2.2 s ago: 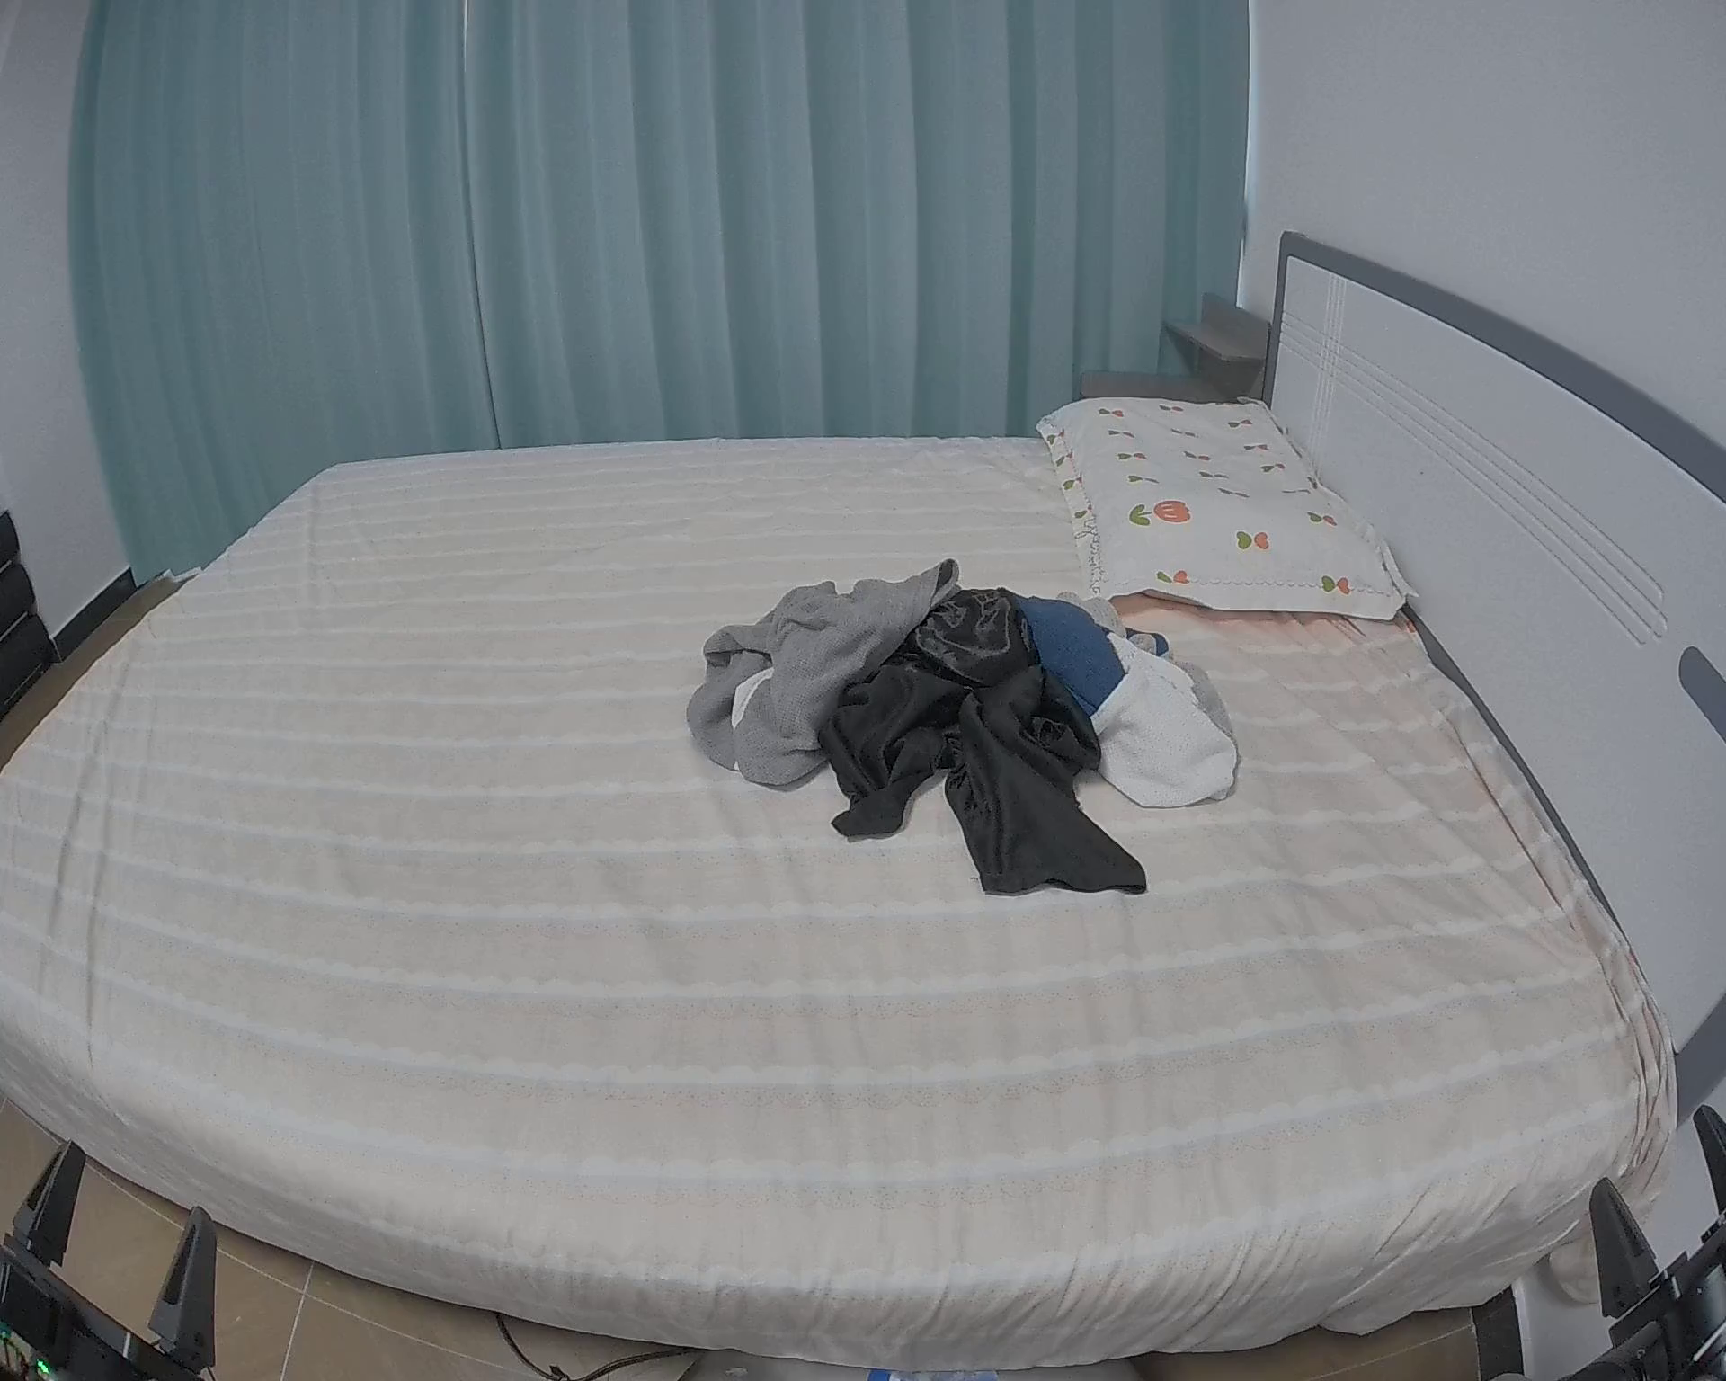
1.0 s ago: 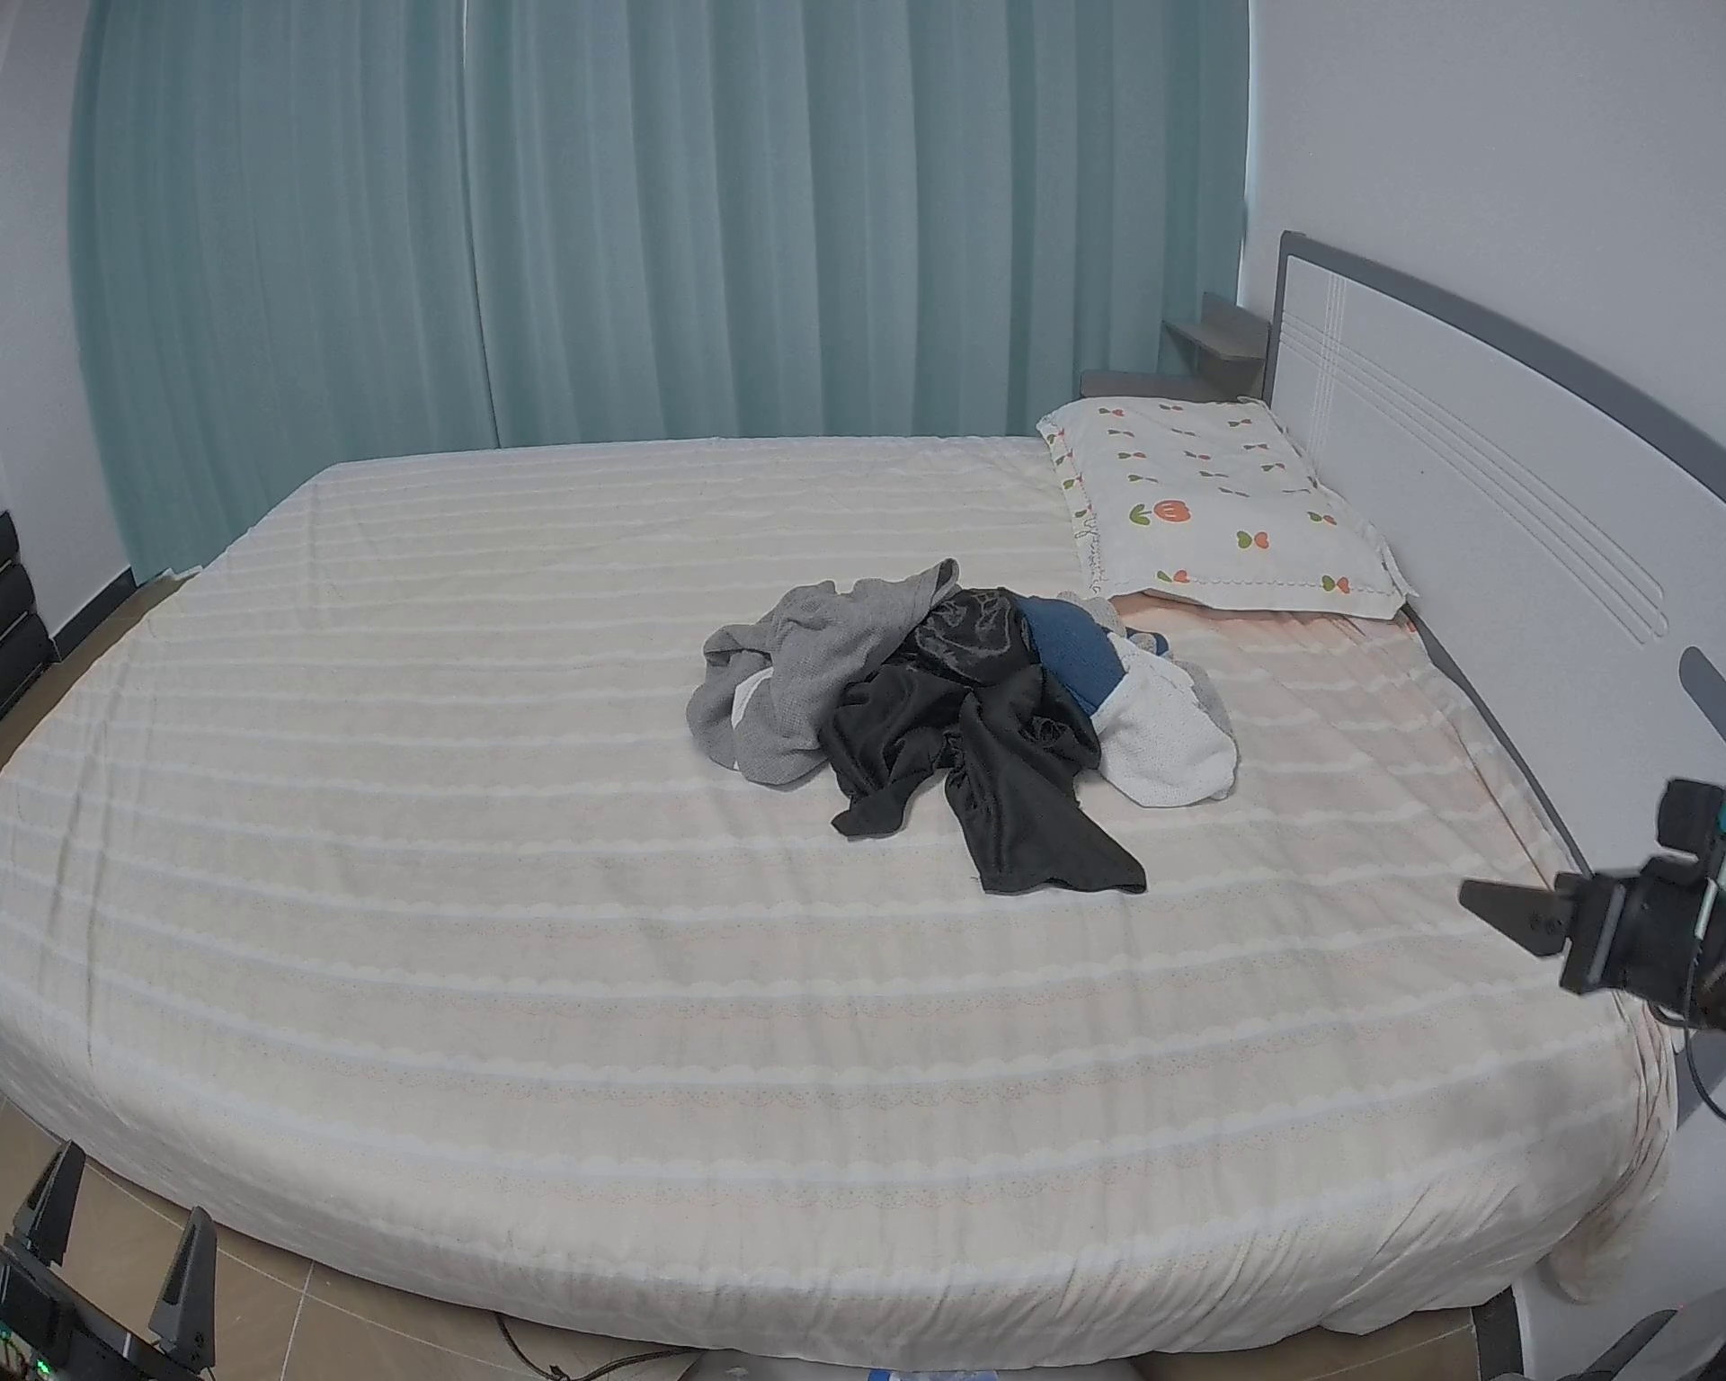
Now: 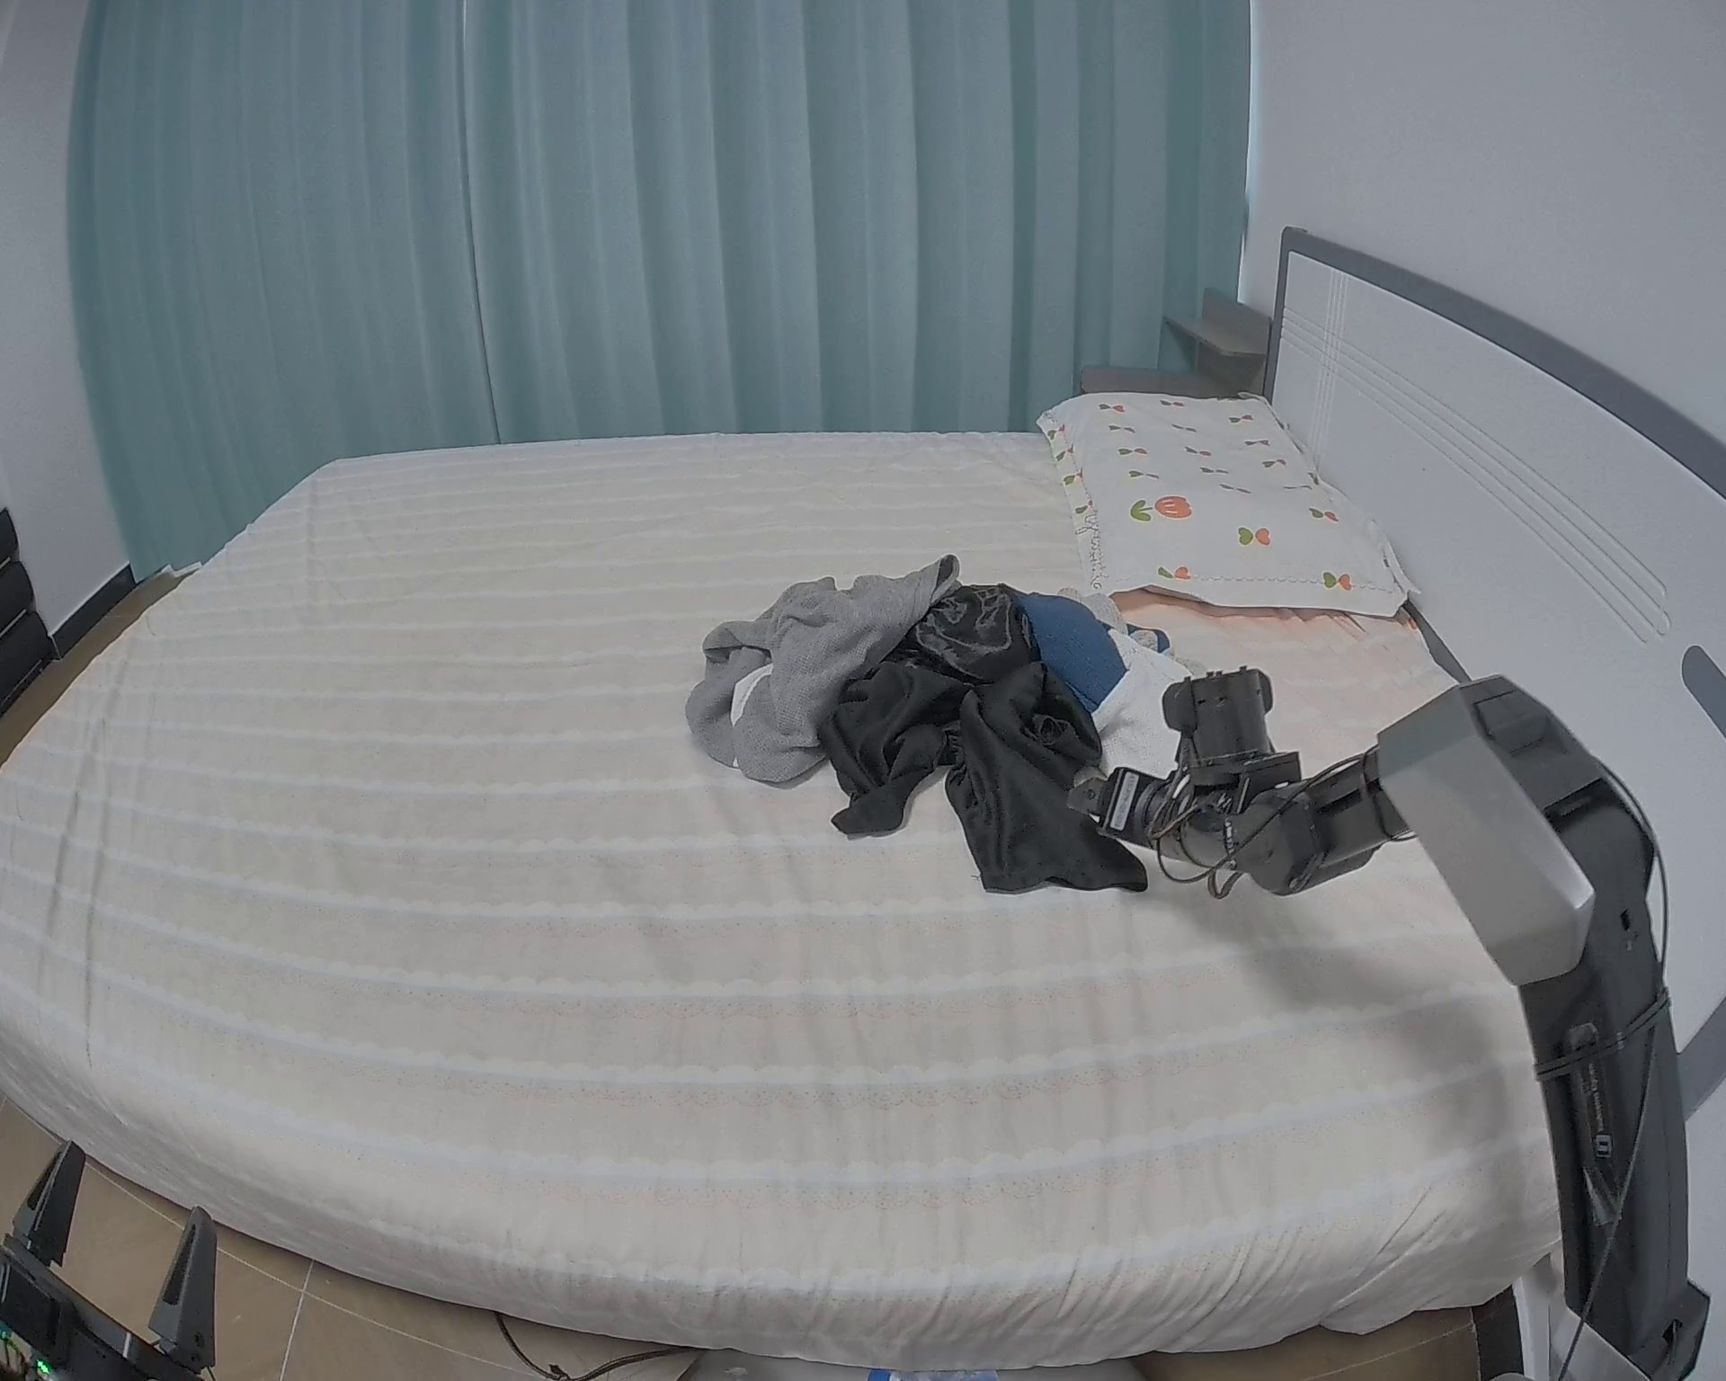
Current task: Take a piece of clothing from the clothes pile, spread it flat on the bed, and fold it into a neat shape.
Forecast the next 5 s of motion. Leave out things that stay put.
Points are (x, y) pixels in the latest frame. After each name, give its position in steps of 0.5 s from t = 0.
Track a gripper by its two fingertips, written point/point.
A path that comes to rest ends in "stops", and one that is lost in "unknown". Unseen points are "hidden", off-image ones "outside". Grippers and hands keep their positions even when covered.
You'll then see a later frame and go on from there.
black T-shirt: (982, 766) (982, 766) (983, 764) (997, 768) (1036, 763) (1071, 767) (1086, 778) (1079, 783) (1071, 778) (1070, 753) (1067, 755)
robot's left gripper: (82, 1149)/(203, 1214) (82, 1149)/(203, 1214) (82, 1149)/(203, 1214) (82, 1149)/(203, 1214) (82, 1149)/(203, 1214) (81, 1147)/(204, 1215) (72, 1141)/(188, 1201) outside/(90, 1028) (266, 900)/(399, 941) (659, 906)/(819, 930) (787, 850)/(944, 842)
robot's right gripper: (1074, 791)/(1168, 823) (1081, 839)/(1092, 842) (1083, 829)/(1089, 832) (1110, 819)/(1115, 824) (1165, 606)/(1168, 613) (1245, 496)/(1246, 504) (1257, 490)/(1258, 499) (1226, 518)/(1227, 526) (1210, 521)/(1212, 528) (1169, 418)/(1171, 425) (1154, 377)/(1156, 385)

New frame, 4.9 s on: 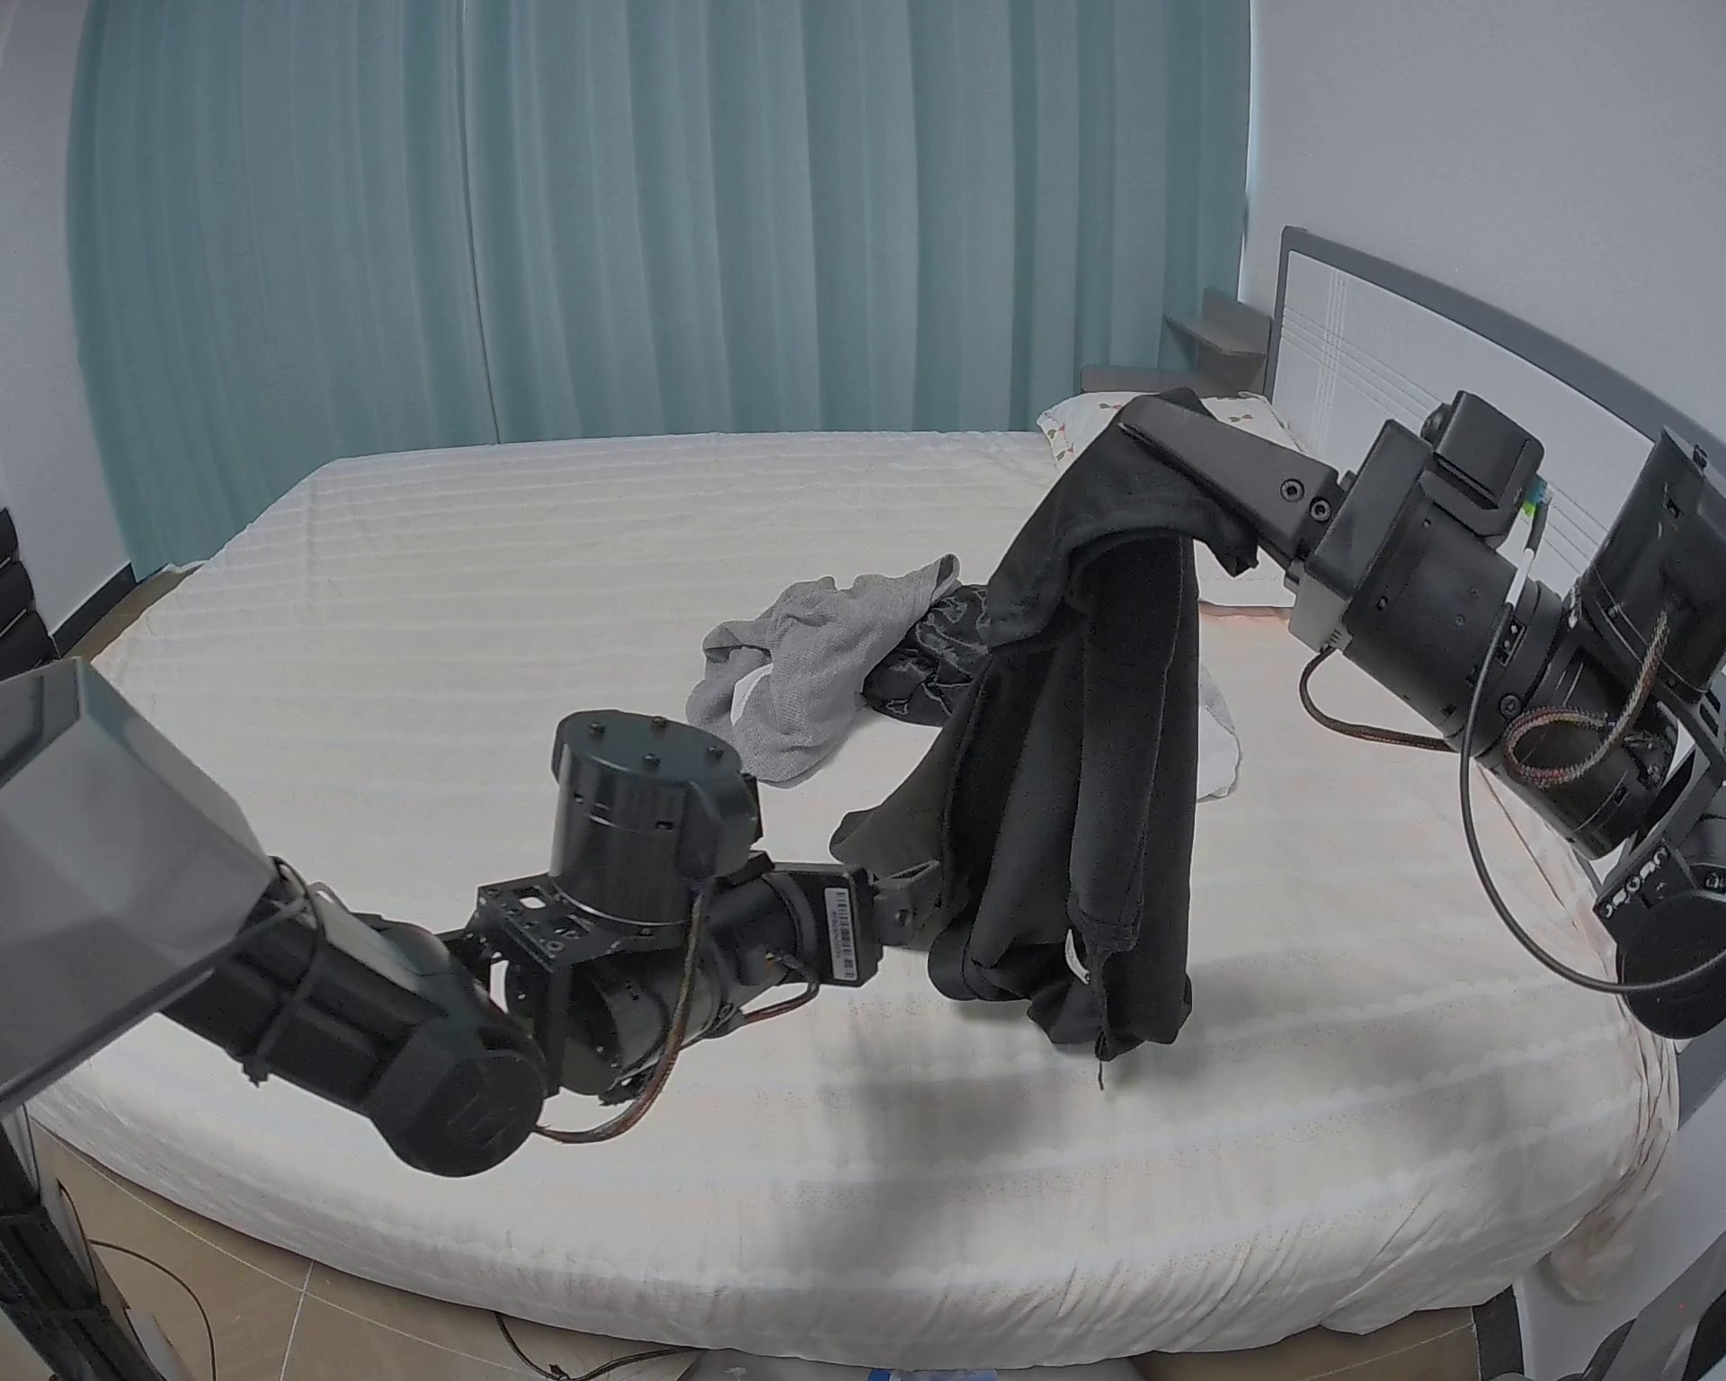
black T-shirt: (1065, 755) (1073, 755) (1084, 747) (1127, 755) (1111, 788) (1095, 858) (1024, 899) (994, 924) stops
robot's left gripper: (769, 863)/(930, 864) (820, 890)/(974, 880) (821, 830)/(965, 806) (761, 859)/(882, 833) (820, 850)/(840, 846) (777, 811)/(785, 808) (706, 807)/(714, 801) (676, 868)/(684, 862) (674, 875)/(682, 869) (679, 883)/(687, 877) (688, 890)/(696, 885)
robot's right gripper: (1150, 383)/(1153, 391) (1162, 377)/(1164, 385) (1207, 327)/(1208, 336) (1306, 309)/(1306, 318) (1281, 365)/(1282, 372) (1235, 474)/(1237, 481) (1170, 600)/(1173, 605) (1194, 636)/(1197, 641) (1202, 699)/(1205, 703) (1200, 722)/(1204, 726) (1199, 728)/(1203, 732)

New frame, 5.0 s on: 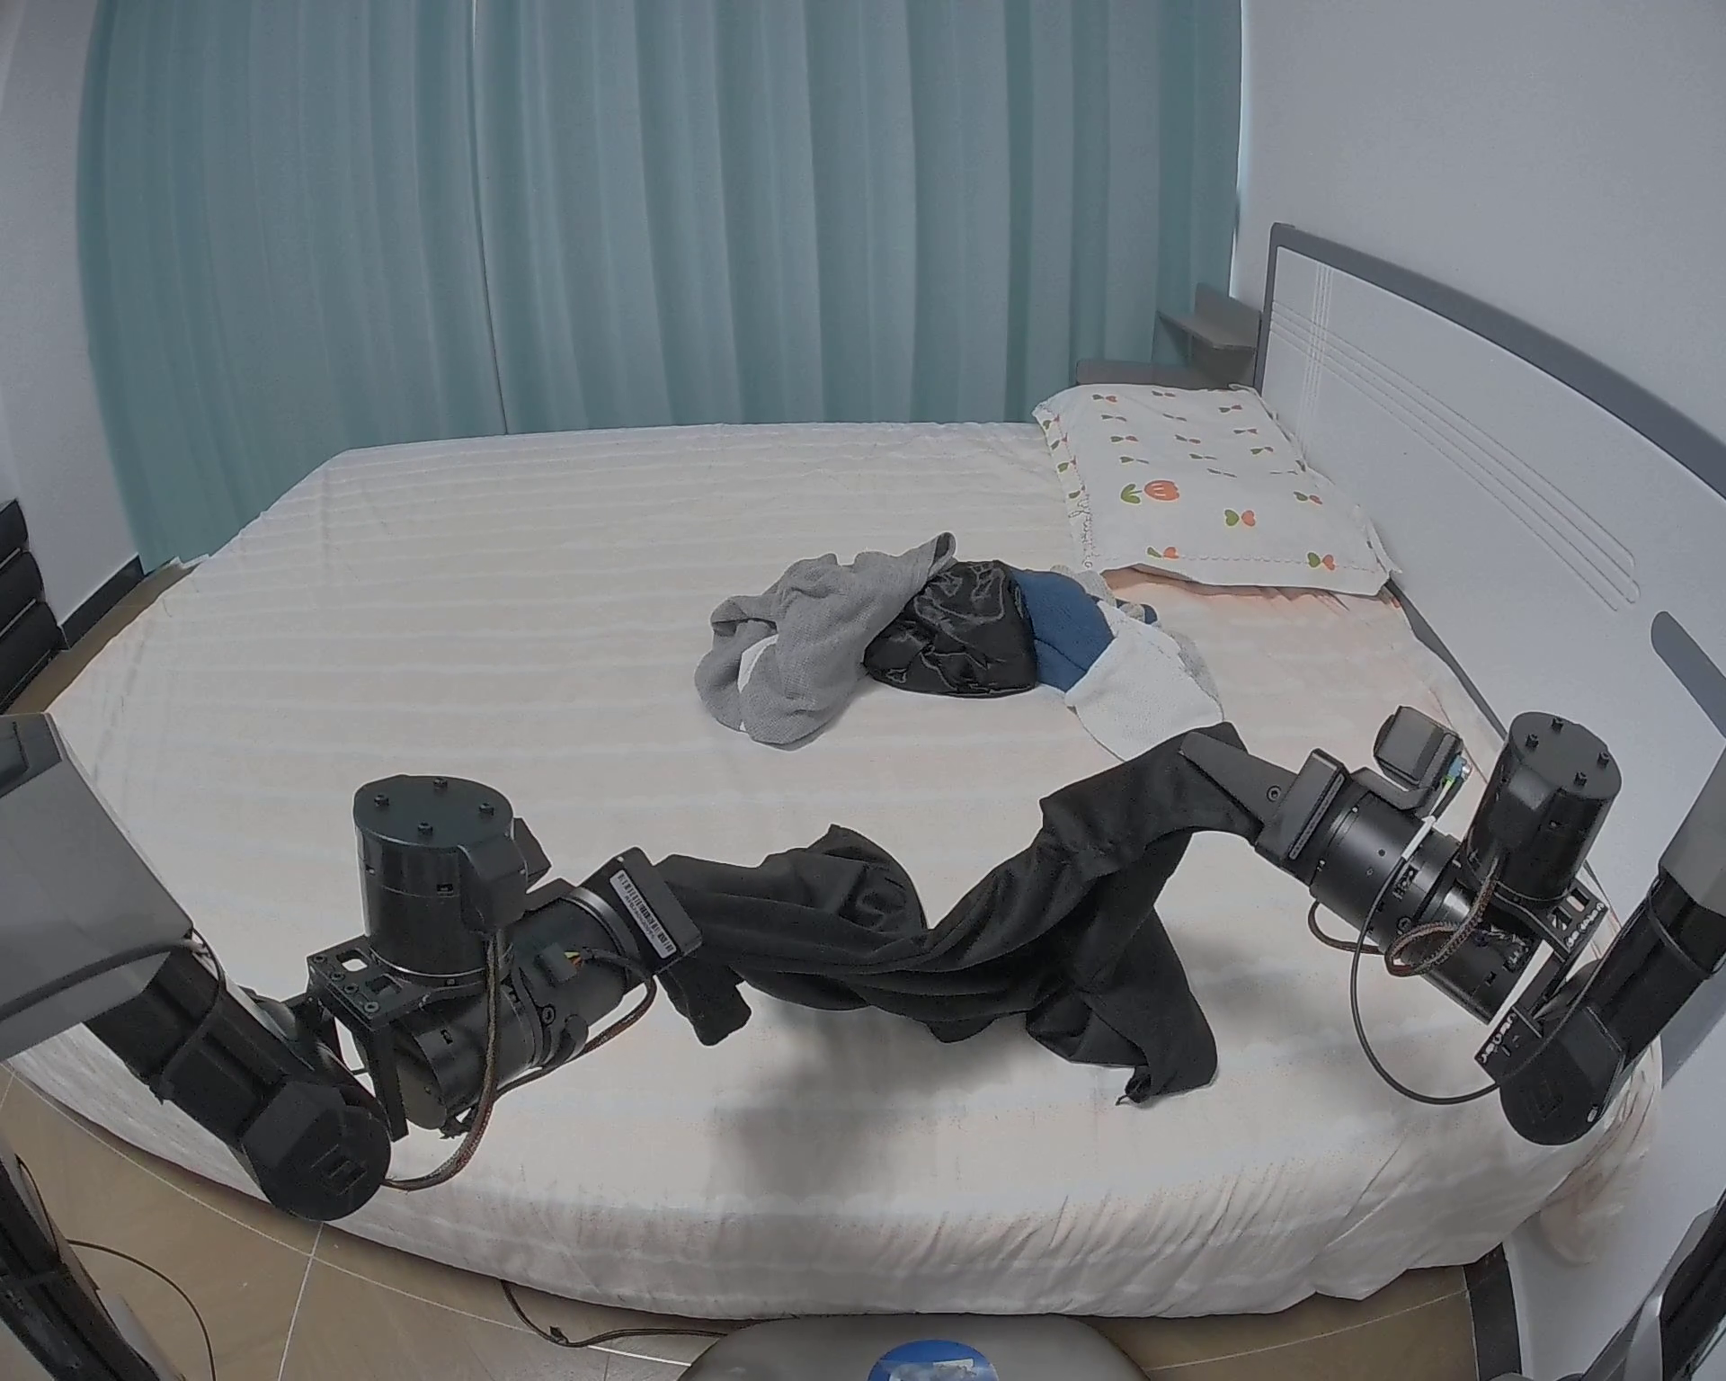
black T-shirt: (982, 923) (977, 917) (983, 919) (1010, 932) (1034, 939) (1050, 938) (1063, 943) (1065, 942) (1059, 931) (1052, 920) (1004, 843)
robot's left gripper: (688, 890)/(696, 885) (700, 902)/(708, 896) (696, 897)/(704, 892) (694, 885)/(702, 880) (684, 870)/(692, 864) (684, 869)/(692, 863) (680, 866)/(687, 860) (677, 861)/(685, 855) (677, 859)/(685, 853) (665, 834)/(673, 827) (611, 763)/(619, 756)
robot's right gripper: (1199, 728)/(1203, 732) (1194, 733)/(1198, 737) (1188, 738)/(1193, 742) (1179, 746)/(1184, 749) (1182, 730)/(1187, 733) (1190, 716)/(1194, 720) (1191, 716)/(1195, 720) (1198, 707)/(1202, 711) (1207, 695)/(1210, 699) (1233, 664)/(1237, 669) (1376, 526)/(1377, 532)

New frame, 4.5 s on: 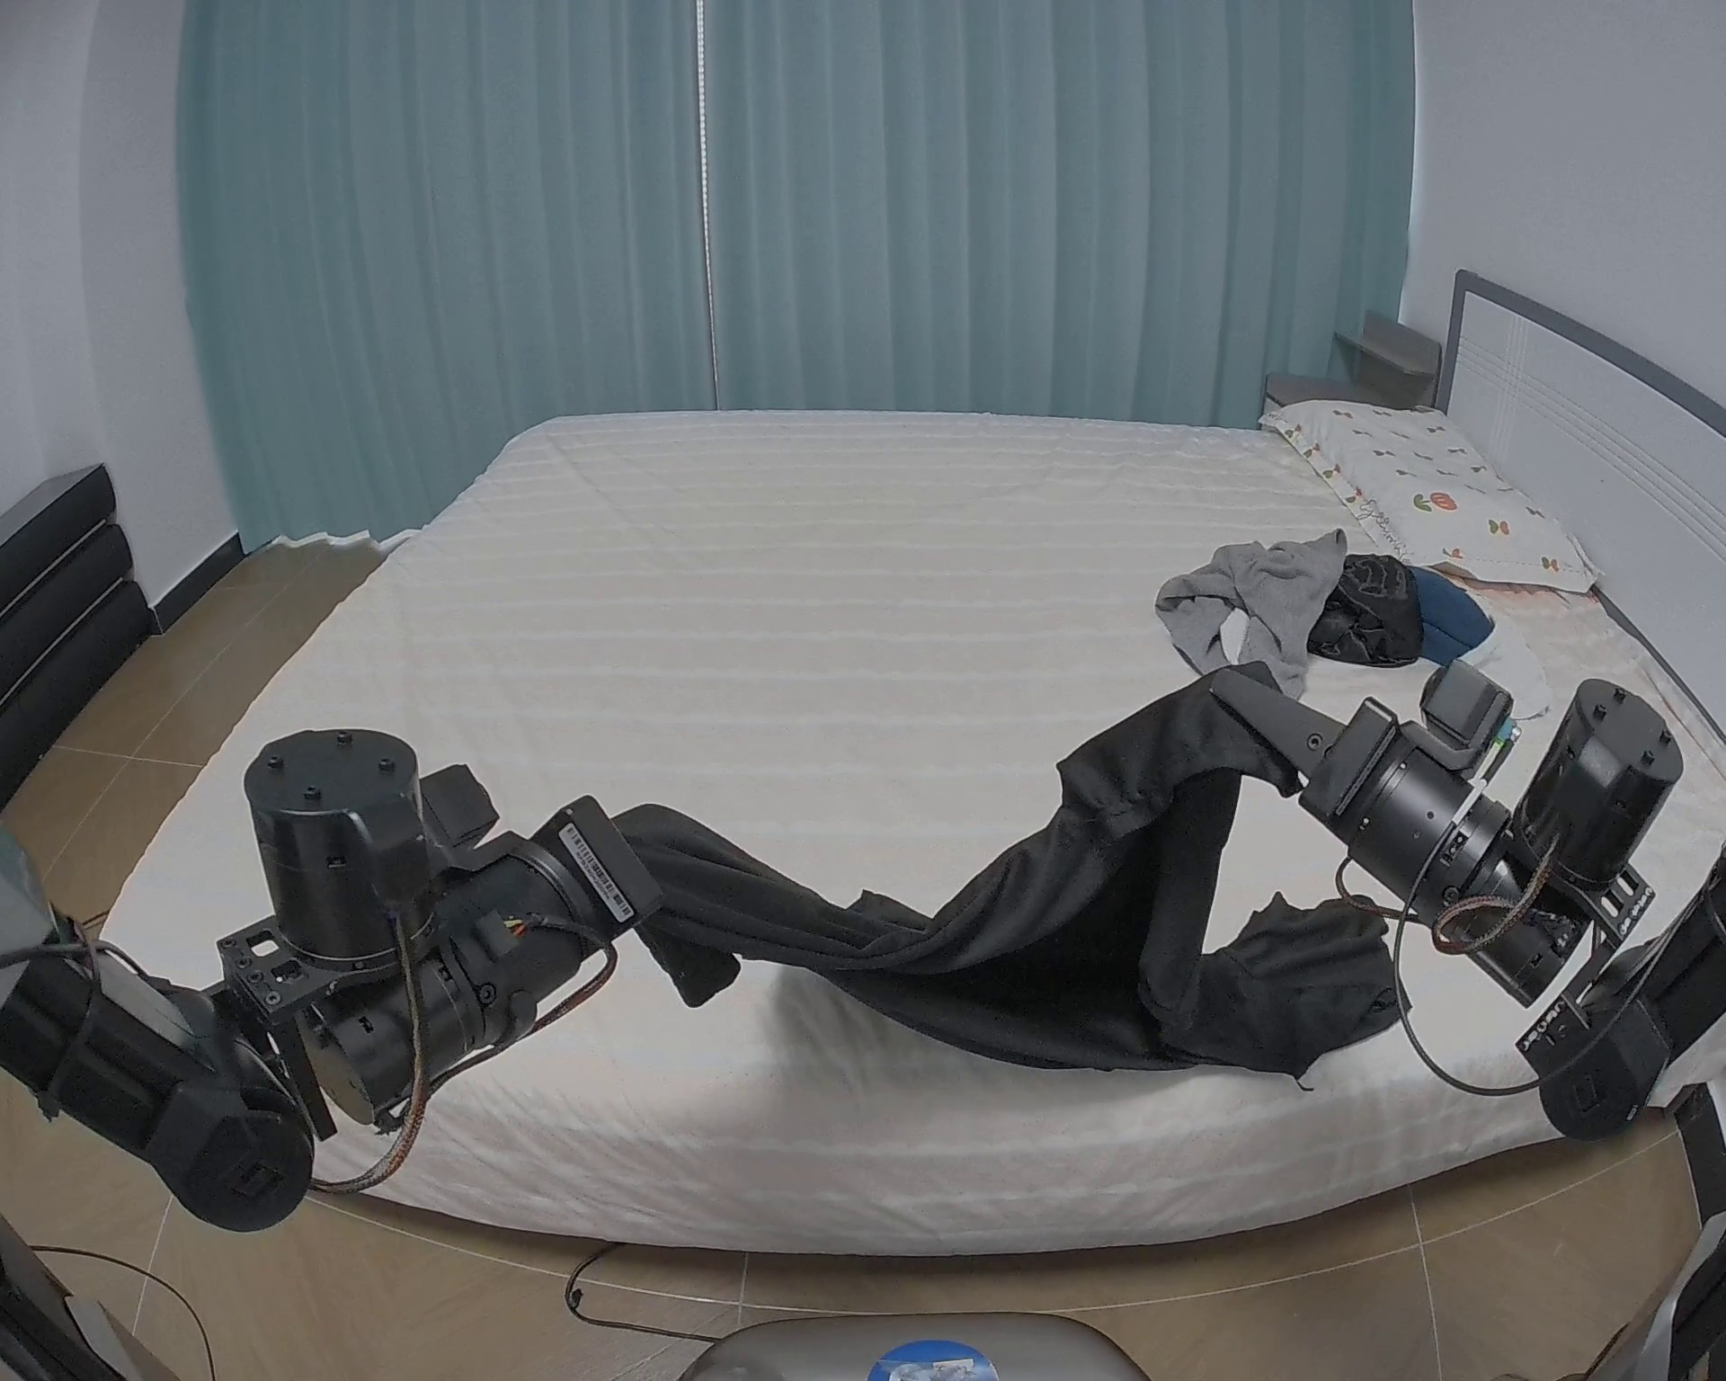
black T-shirt: (1052, 920) (1004, 843) (969, 772) (982, 752) (973, 853) (971, 979) (960, 1033) (950, 1057) stops
robot's left gripper: (665, 834)/(673, 827) (611, 763)/(619, 756) (529, 571)/(537, 562) (579, 598)/(586, 590) (633, 683)/(639, 678) (667, 752)/(674, 747) (659, 803)/(700, 773) (593, 873)/(678, 811) (567, 801)/(642, 728) (549, 787)/(619, 711) (544, 884)/(616, 805)
robot's right gripper: (1233, 664)/(1237, 669) (1376, 526)/(1377, 532) (1467, 229)/(1468, 238) (1334, 340)/(1338, 347) (1257, 439)/(1261, 444) (1200, 576)/(1205, 581) (1140, 654)/(1187, 694) (1180, 696)/(1244, 756) (1204, 698)/(1263, 764) (1192, 721)/(1252, 787) (1158, 780)/(1229, 825)

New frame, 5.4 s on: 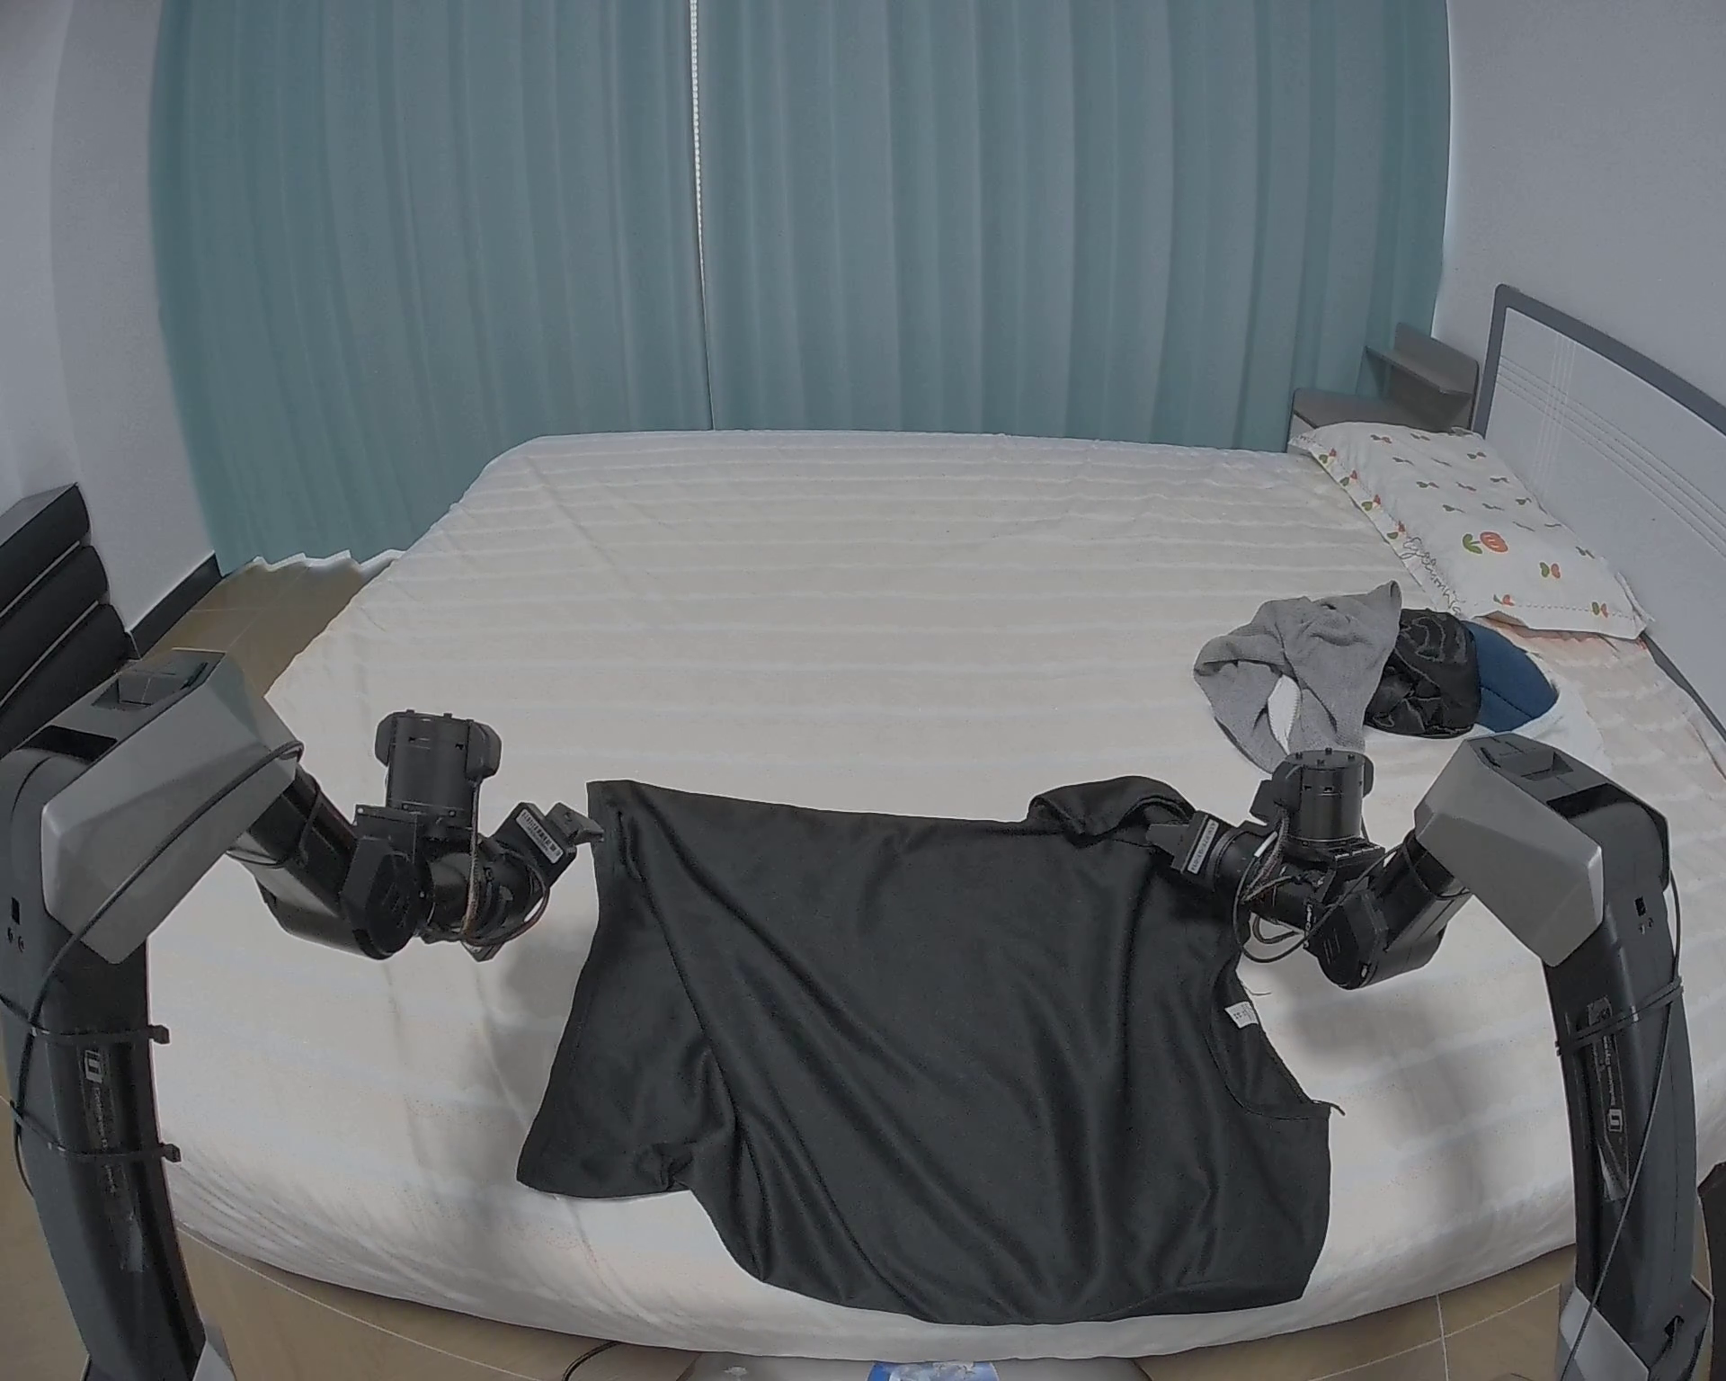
black T-shirt: (938, 1055) (944, 1009) (941, 998) (941, 998) (940, 977) (937, 925) (925, 910) (886, 905) (882, 885) stops
robot's left gripper: (521, 923)/(593, 839) (520, 967)/(598, 882) (535, 996)/(616, 912) (532, 1008)/(614, 924) (552, 1042)/(631, 953) (571, 1059)/(647, 968) (581, 1064)/(657, 972) (569, 1066)/(646, 975) (534, 1060)/(610, 971) (501, 1040)/(575, 957) (524, 997)/(555, 966)
robot's right gripper: (1162, 823)/(1189, 837) (1211, 685)/(1215, 687) (1180, 700)/(1246, 741) (1202, 765)/(1267, 826) (1224, 853)/(1277, 940) (1217, 865)/(1269, 952) (1211, 871)/(1264, 958) (1197, 889)/(1255, 971) (1186, 908)/(1248, 986) (1183, 911)/(1245, 989) (1170, 924)/(1235, 999)

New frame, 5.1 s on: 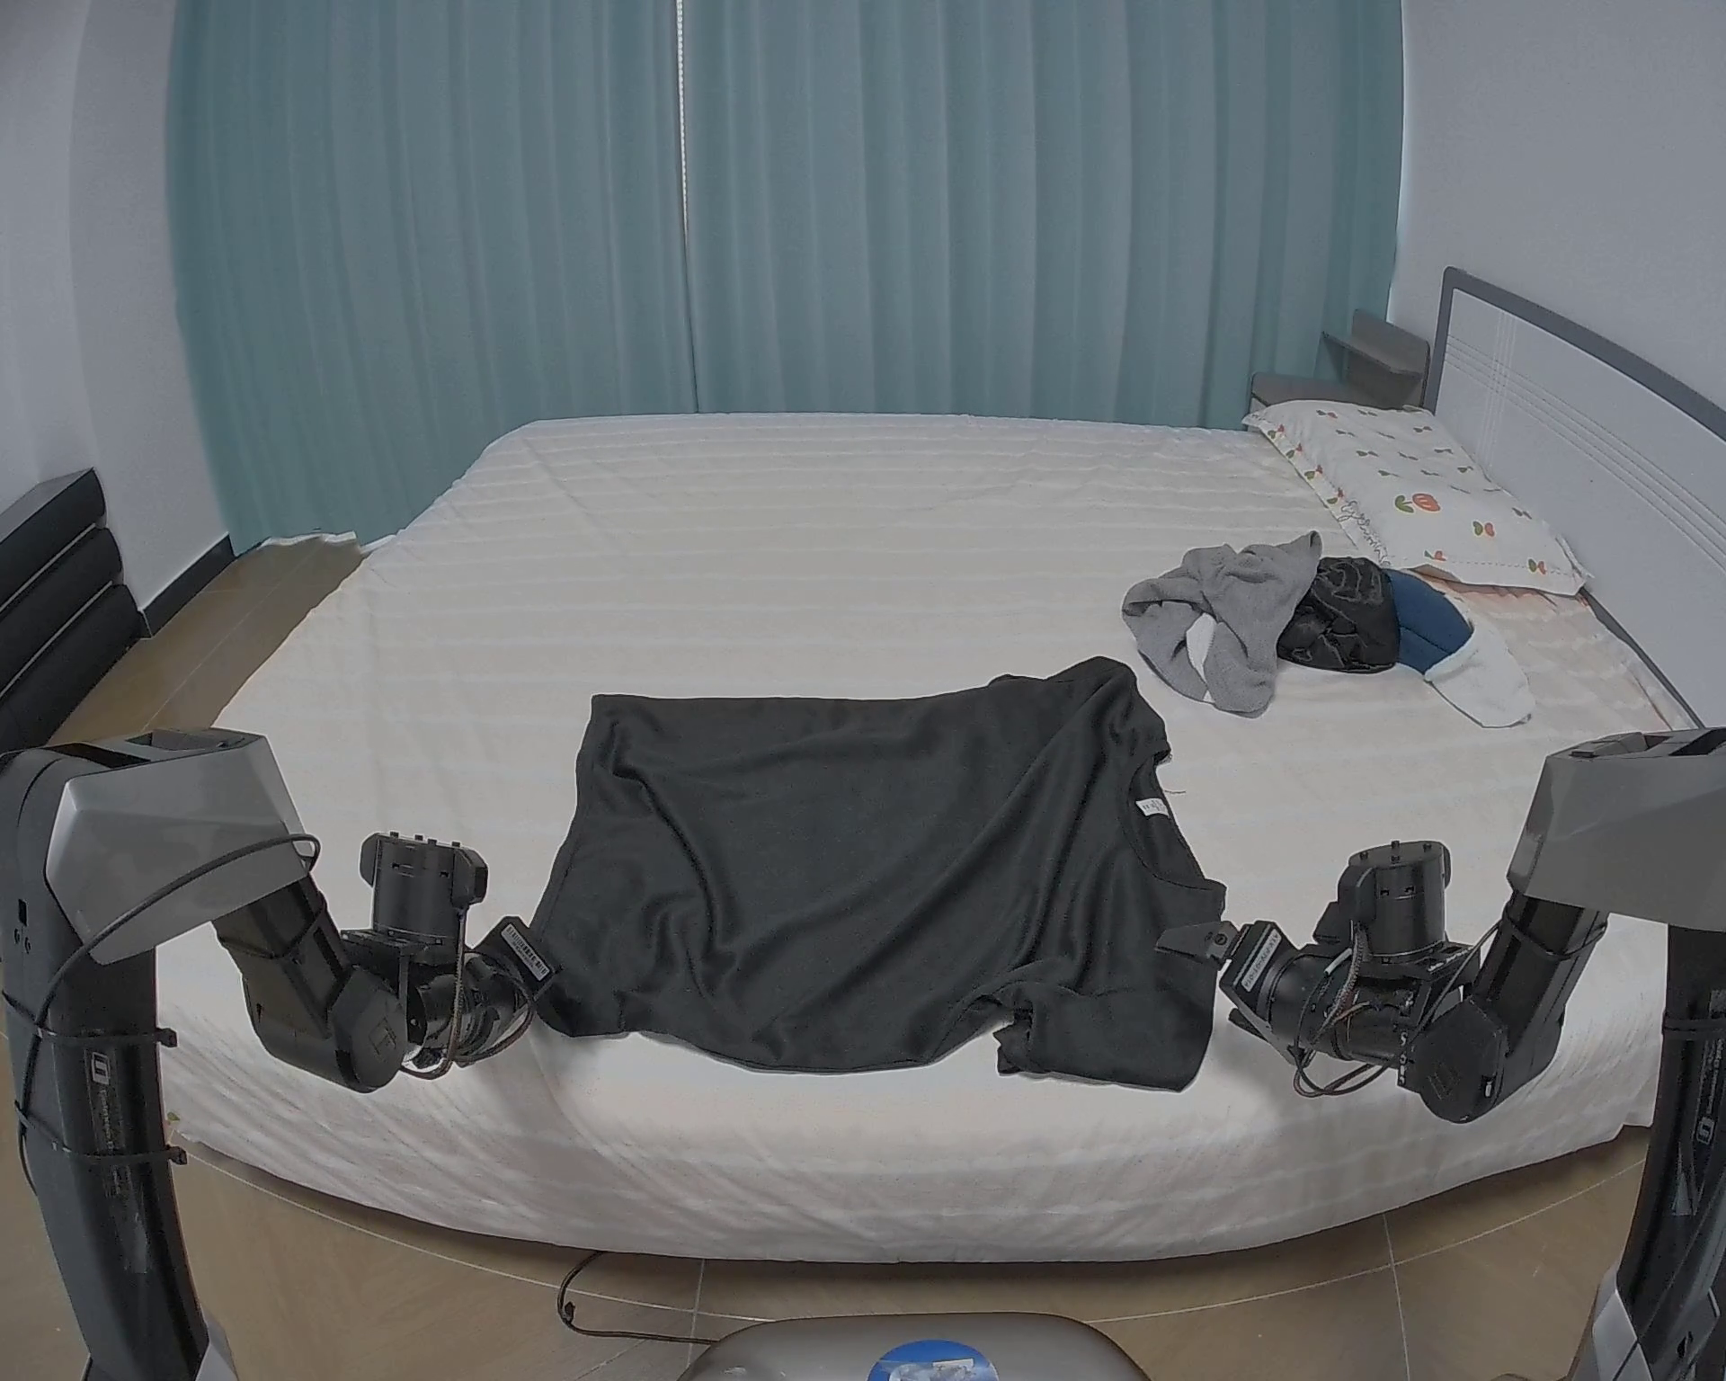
black T-shirt: (882, 874) (879, 874) (879, 871) (882, 839) (883, 828) (882, 831) (882, 831) (882, 835) (885, 857) (887, 879) (893, 904)
robot's left gripper: (532, 987)/(542, 976) (504, 963)/(509, 958) (496, 949)/(501, 943) (465, 883)/(468, 876) (467, 887)/(470, 881) (470, 899)/(474, 893) (470, 903)/(474, 896) (470, 903)/(474, 896) (459, 938)/(465, 932) (445, 1013)/(451, 1008) (448, 1047)/(457, 1043)
robot's right gripper: (1168, 930)/(1235, 1002) (1137, 952)/(1207, 1018) (1166, 937)/(1170, 942) (1179, 817)/(1183, 822) (1150, 793)/(1188, 834) (1138, 853)/(1200, 919) (1103, 886)/(1165, 955) (1113, 928)/(1121, 937) (1182, 981)/(1187, 984) (1252, 1043)/(1257, 1044) (1261, 1114)/(1267, 1114)

